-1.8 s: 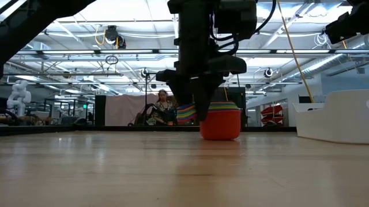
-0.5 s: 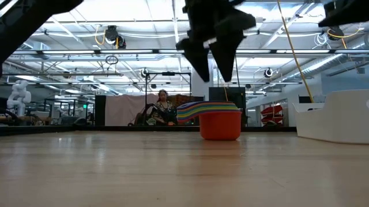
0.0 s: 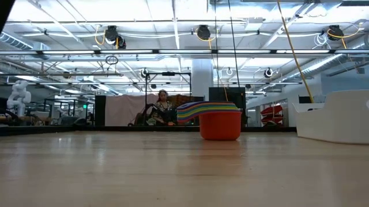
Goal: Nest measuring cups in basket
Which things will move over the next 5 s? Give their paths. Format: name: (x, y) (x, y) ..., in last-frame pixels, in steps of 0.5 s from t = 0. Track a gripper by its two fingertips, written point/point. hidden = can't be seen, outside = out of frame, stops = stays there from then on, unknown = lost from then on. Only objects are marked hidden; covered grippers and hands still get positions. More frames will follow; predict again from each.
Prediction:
robot's right gripper: outside (283, 15)/(272, 18) (237, 5)/(226, 12) (231, 48)/(216, 51) (227, 52)/(213, 54) (229, 45)/(216, 49) (261, 39)/(247, 44) (257, 21)/(245, 26) (227, 54)/(215, 55) (209, 82)/(196, 80) (204, 92)/(187, 87)

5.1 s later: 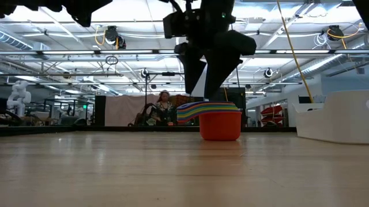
stack of colorful measuring cups: (215, 119) (215, 119) (215, 119) (215, 119) (219, 119) (227, 120) (229, 120) (231, 120) (235, 120) (240, 115) (247, 94)
robot's right gripper: (205, 98)/(188, 93) (204, 106)/(188, 101) (204, 119)/(187, 113) (202, 118)/(190, 114) (207, 127)/(196, 122) (206, 128)/(194, 124) (205, 127)/(198, 124) (209, 127)/(202, 125) (214, 127)/(206, 125) (222, 127)/(213, 125) (229, 102)/(221, 101)

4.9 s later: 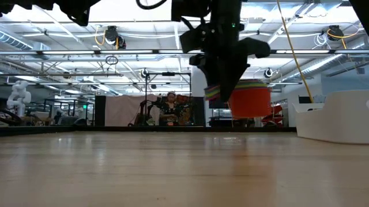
stack of colorful measuring cups: (243, 98) (263, 79) (290, 68) (333, 68) (343, 72) (345, 81) (344, 84) (346, 93) (347, 109) (347, 117) (345, 119)
robot's left gripper: outside outside outside outside outside (111, 8)/outside (106, 19)/(91, 6) (106, 19)/(91, 7) (106, 18)/(90, 7) (107, 17)/(91, 5) (106, 14)/(88, 2)
robot's right gripper: (223, 104)/(215, 103) (243, 86)/(235, 86) (266, 76)/(259, 76) (296, 80)/(296, 79) (308, 84)/(312, 83) (306, 96)/(314, 95) (308, 91)/(317, 90) (323, 98)/(334, 96) (333, 116)/(344, 114) (332, 123)/(343, 121) (323, 124)/(336, 122)

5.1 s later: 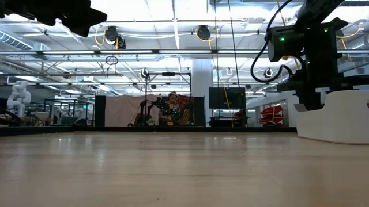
stack of colorful measuring cups: (345, 120) (345, 120) (345, 120) (345, 120) (345, 120) (345, 120) (345, 120) (346, 120) (351, 119) (357, 117) (363, 116)
white plastic basket: (341, 118) (341, 118) (341, 118) (341, 118) (341, 118) (341, 118) (341, 118) (342, 118) (346, 118) (351, 117) (356, 116)
robot's left gripper: (105, 15)/(88, 2) (105, 15)/(88, 3) (105, 15)/(88, 3) (106, 15)/(90, 3) (112, 20)/(98, 9) (111, 13)/outside (110, 14)/outside (109, 17)/(93, 4) stops
robot's right gripper: (319, 124)/(335, 122) (314, 123)/(333, 121) (306, 108)/(325, 110) (305, 101)/(321, 103) (280, 75)/(290, 78) (247, 76)/(247, 76) (277, 115)/(277, 115) (301, 118)/(301, 118) (340, 128)/(340, 128) (361, 128)/(361, 128) (354, 125)/(354, 125)

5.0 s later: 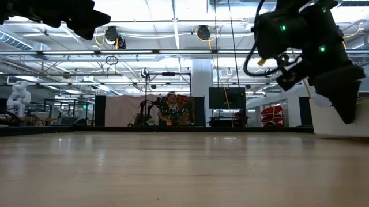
robot's left gripper: (109, 17)/(93, 4) (110, 16)/(93, 2) (105, 15)/(90, 2) outside (89, 10)/outside (98, 24)/(86, 12) (102, 21)/(91, 10) (103, 22)/(92, 11) (103, 32)/(94, 21) (104, 40)/(96, 30) (107, 58)/(102, 49)
robot's right gripper: (354, 125)/(354, 125) (320, 112)/(320, 112) (270, 79)/(270, 79) (274, 11)/(274, 11) (282, 37)/(282, 37) (277, 61)/(277, 61) (271, 63)/(271, 63) (275, 61)/(275, 61) (279, 47)/(279, 47) stops

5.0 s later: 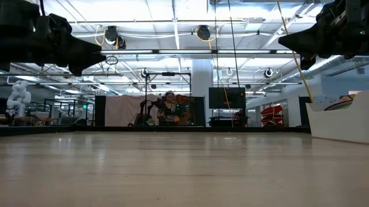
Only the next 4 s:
robot's left gripper: (107, 58)/(102, 49) (107, 60)/(102, 52) (107, 60)/(102, 51) (88, 21)/(74, 7) (83, 9)/outside stops
robot's right gripper: (279, 45)/(279, 45) (280, 45)/(280, 45) (280, 45)/(280, 45) (283, 36)/(283, 36) (286, 27)/(286, 27) stops

